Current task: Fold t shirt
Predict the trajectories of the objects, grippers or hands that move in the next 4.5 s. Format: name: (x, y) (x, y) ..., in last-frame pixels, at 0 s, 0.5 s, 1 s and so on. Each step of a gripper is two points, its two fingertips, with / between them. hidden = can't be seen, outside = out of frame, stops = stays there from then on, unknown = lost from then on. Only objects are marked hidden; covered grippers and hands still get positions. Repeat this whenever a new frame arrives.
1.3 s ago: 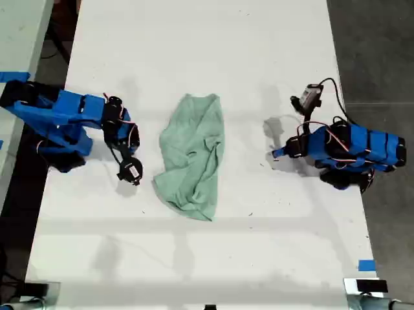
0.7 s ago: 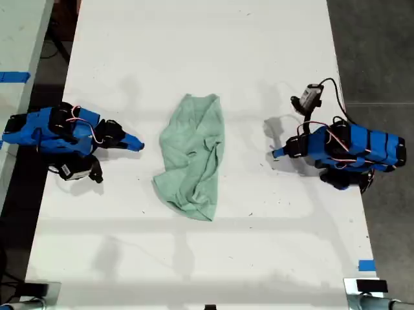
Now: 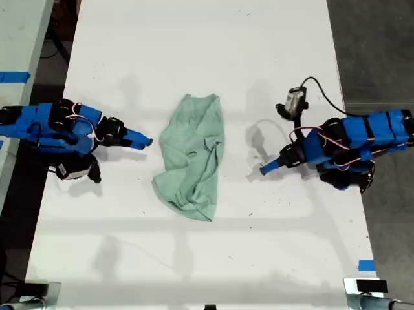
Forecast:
green cloth: (193, 158) (193, 158) (193, 158) (193, 158) (197, 160) (195, 154) (193, 148) (191, 142) (187, 121) (186, 119)
robot's left gripper: (145, 148)/(148, 147) (164, 175)/(175, 181) (153, 181)/(165, 186) (152, 185)/(166, 191) (177, 197)/(190, 203) (180, 199)/(191, 204) (188, 201)/(189, 202) (193, 175)/(193, 175) (186, 106)/(186, 106) (176, 104)/(177, 104)
robot's right gripper: (276, 166)/(267, 168) (228, 189)/(214, 199) (222, 200)/(206, 212) (219, 204)/(203, 216) (219, 206)/(203, 217) (228, 198)/(215, 204) (223, 199)/(221, 199) (198, 165)/(197, 166) (190, 101)/(190, 101) (205, 109)/(204, 109)

